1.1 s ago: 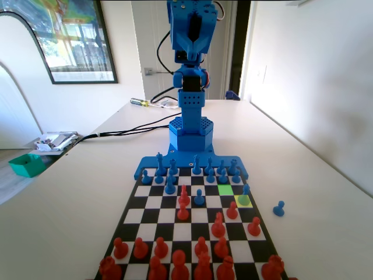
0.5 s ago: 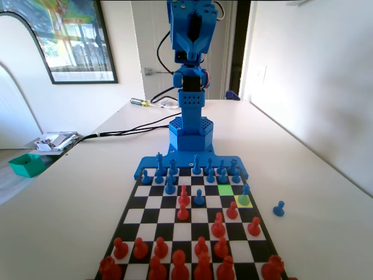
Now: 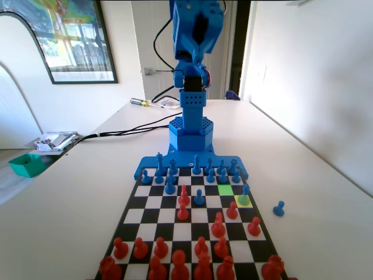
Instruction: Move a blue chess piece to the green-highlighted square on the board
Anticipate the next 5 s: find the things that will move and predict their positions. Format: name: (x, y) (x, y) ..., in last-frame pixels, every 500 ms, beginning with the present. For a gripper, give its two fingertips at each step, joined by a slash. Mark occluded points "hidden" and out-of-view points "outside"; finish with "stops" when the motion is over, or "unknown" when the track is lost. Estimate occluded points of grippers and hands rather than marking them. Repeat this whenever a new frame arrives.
blue chess bishop: (244, 195) (244, 195) (244, 195) (244, 195) (244, 195) (244, 195) (244, 195) (245, 194) (242, 192) (236, 189) (230, 186)
gripper: (195, 78)/(196, 78) (207, 94)/(207, 94) (222, 142)/(222, 142) (231, 178)/(231, 178) (242, 190)/(253, 190) (243, 198)/(253, 197) (239, 200)/(245, 200) (241, 201)/(242, 201) (236, 193)/(238, 193) (222, 183)/(224, 183) (223, 187)/(224, 187)

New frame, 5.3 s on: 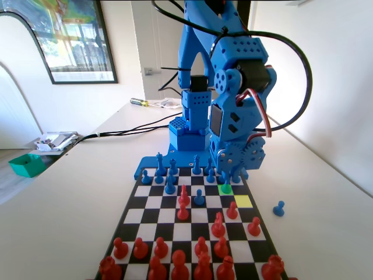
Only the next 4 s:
gripper: (223, 187)/(226, 187) (222, 185)/(230, 185) (227, 155)/(236, 154) (215, 73)/(218, 73) (206, 46)/(206, 46) (195, 73)/(195, 73) (190, 70)/(190, 70) (189, 68)/(189, 68) unknown

